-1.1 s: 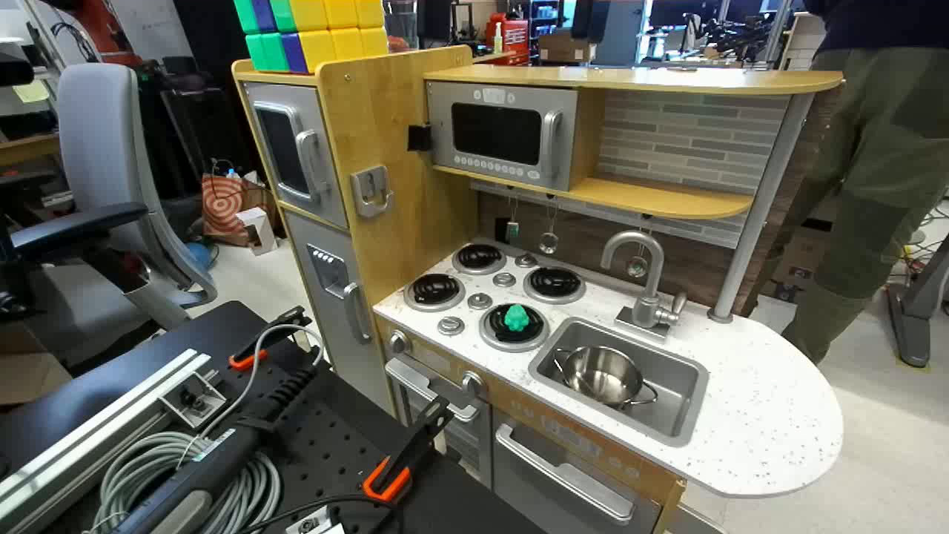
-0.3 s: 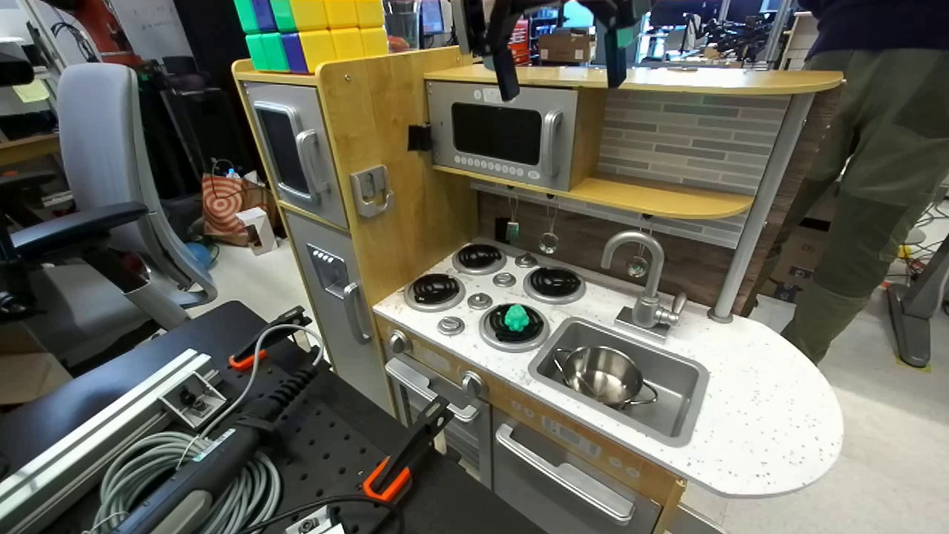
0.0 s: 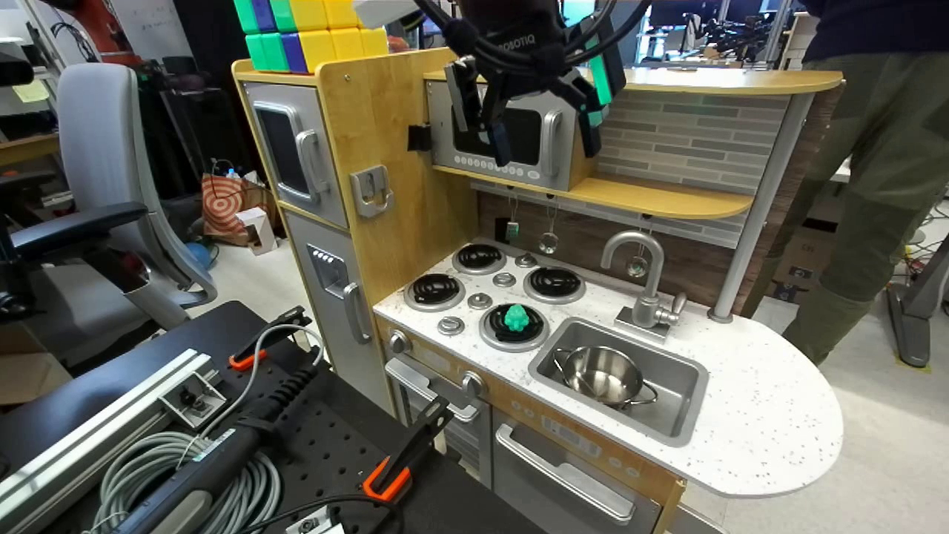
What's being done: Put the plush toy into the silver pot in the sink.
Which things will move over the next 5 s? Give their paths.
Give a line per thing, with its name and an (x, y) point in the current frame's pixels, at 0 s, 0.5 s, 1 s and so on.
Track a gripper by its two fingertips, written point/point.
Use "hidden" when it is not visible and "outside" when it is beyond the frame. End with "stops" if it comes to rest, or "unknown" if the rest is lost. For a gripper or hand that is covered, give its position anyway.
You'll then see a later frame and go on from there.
gripper: (594, 152)/(512, 162) (614, 144)/(520, 165) (596, 143)/(506, 166) (575, 183)/(493, 194) (551, 240)/(487, 242) (554, 250)/(495, 257) (567, 251)/(507, 263) (536, 262)/(481, 272) (494, 298)/(443, 298) (512, 296)/(466, 291) (543, 284)/(501, 276)

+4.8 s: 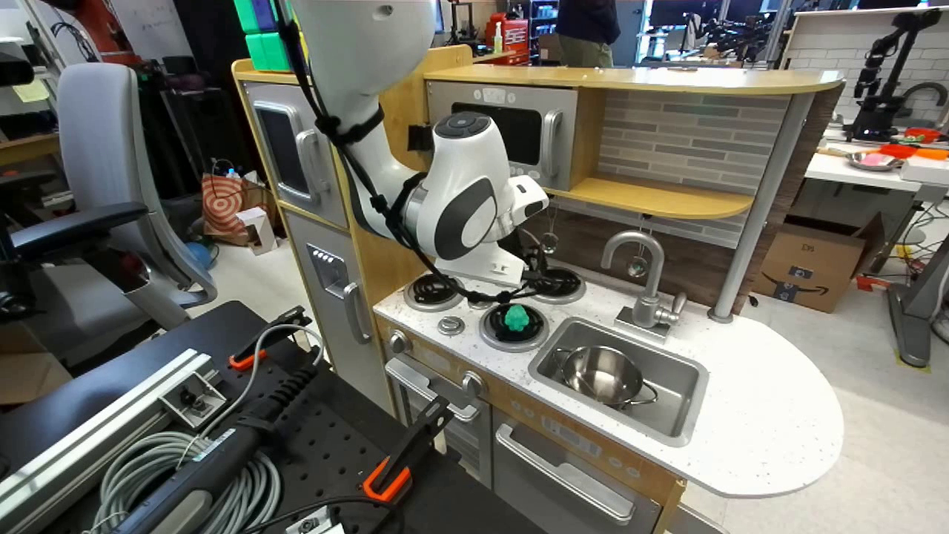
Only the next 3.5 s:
green plush toy: (516, 317) (516, 317) (516, 317) (521, 320) (564, 335) (591, 351) (577, 364) (582, 362)
gripper: (530, 283)/(487, 276) (551, 293)/(510, 284) (537, 317)/(496, 308) (526, 321)/(505, 317) (573, 328)/(552, 319) (608, 365)/(588, 350) (591, 379)/(577, 363) (590, 376)/(582, 360)

